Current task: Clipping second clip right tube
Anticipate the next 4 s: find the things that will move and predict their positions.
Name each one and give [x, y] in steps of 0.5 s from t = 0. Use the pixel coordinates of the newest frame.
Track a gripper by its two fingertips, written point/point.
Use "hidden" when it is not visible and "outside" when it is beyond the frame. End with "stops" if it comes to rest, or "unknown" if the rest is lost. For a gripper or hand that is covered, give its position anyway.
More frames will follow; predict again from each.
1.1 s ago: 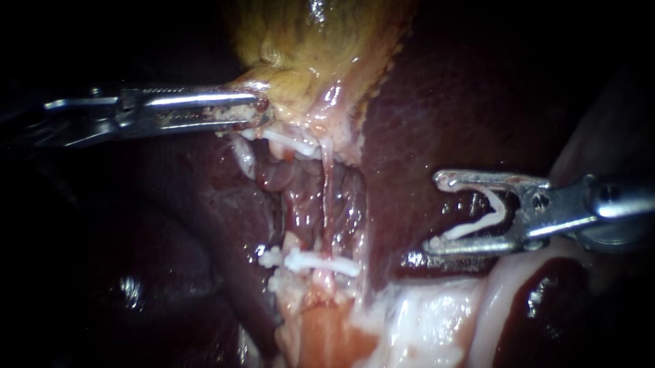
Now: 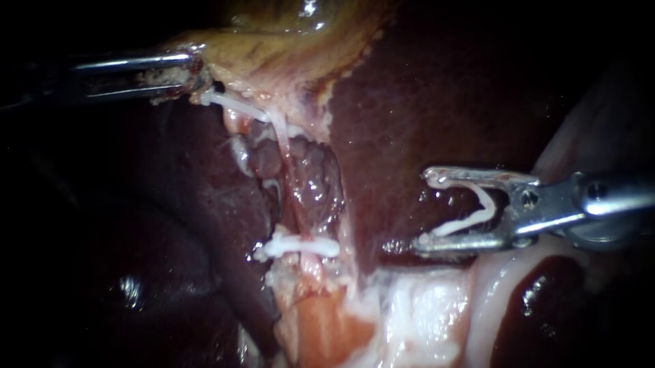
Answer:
white surgical clip: [461, 210] [399, 216] [340, 225] [310, 223] [300, 225] [297, 237] [290, 273] stops
thin pink tube: [294, 188] [293, 188] [290, 188] [277, 188] [287, 188] [289, 191] [280, 204] [280, 207] [283, 208]
right gripper: [425, 175]/[413, 246] [362, 183]/[350, 251] [310, 199]/[296, 261] [282, 198]/[264, 259] [271, 203]/[255, 262] [264, 215]/[252, 273] [247, 252]/[243, 316] [243, 267]/[240, 317] [242, 273]/[239, 308]

